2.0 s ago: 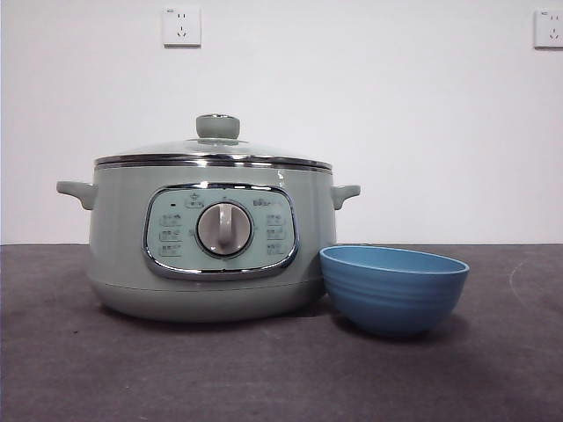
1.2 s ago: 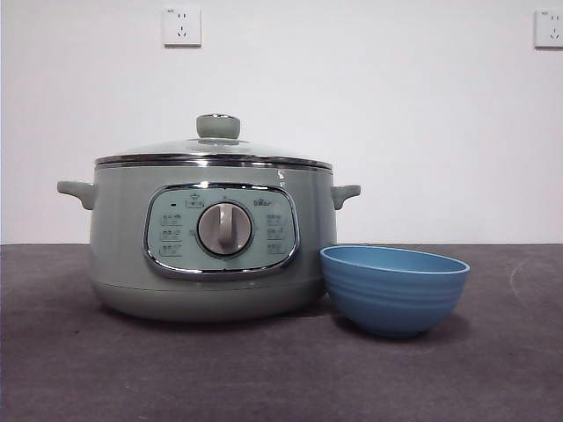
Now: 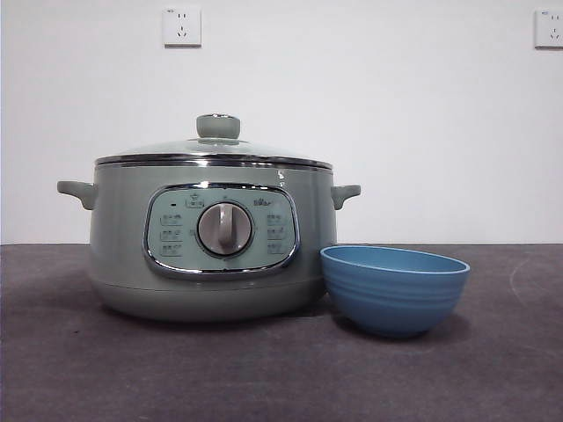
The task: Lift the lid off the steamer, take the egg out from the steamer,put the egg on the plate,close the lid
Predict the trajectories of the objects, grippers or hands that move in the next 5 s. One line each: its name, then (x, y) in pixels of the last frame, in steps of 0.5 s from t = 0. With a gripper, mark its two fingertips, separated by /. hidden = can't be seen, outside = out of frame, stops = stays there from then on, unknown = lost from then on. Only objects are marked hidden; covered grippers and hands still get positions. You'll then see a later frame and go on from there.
glass lid with green knob: (214, 149) (214, 149) (214, 149) (214, 149) (214, 149) (214, 149) (214, 149) (216, 134) (181, 25) hidden hidden
left gripper: outside outside (187, 83)/(241, 58) (206, 126)/(258, 116) (206, 132)/(249, 128) (207, 134)/(245, 133) (208, 134)/(245, 134) (209, 111)/(247, 110) outside outside outside
right gripper: outside outside outside outside outside outside outside outside outside (426, 4)/(470, 26) (251, 43)/(318, 95)

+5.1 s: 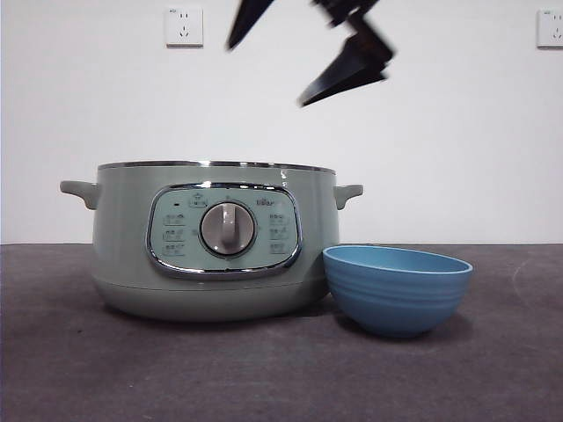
brown egg: hidden hidden hidden hidden hidden hidden (374, 35) (400, 188) (397, 258) (398, 282) (401, 289)
right gripper: (230, 47)/(300, 104) (176, 156)/(249, 181) (176, 209)/(241, 222) (183, 229)/(228, 237) (194, 237)/(220, 242) (222, 186)/(252, 193) (348, 36)/(389, 50) (371, 200)/(414, 205) (368, 272)/(413, 274) (356, 278)/(407, 284) (343, 262)/(404, 273)

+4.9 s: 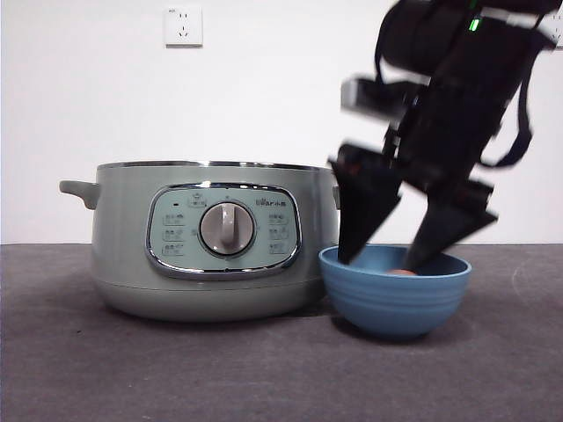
glass lid with green knob: hidden (159, 6) (201, 80) (214, 129) (217, 141) (212, 145) (216, 149) stops
left gripper: outside outside (194, 44)/(236, 48) (209, 99)/(250, 105) (211, 115)/(252, 120) (204, 124)/(245, 129) (208, 133)/(248, 136) (208, 135)/(247, 137) (190, 138)/(245, 131) (148, 19)/(195, 0) outside

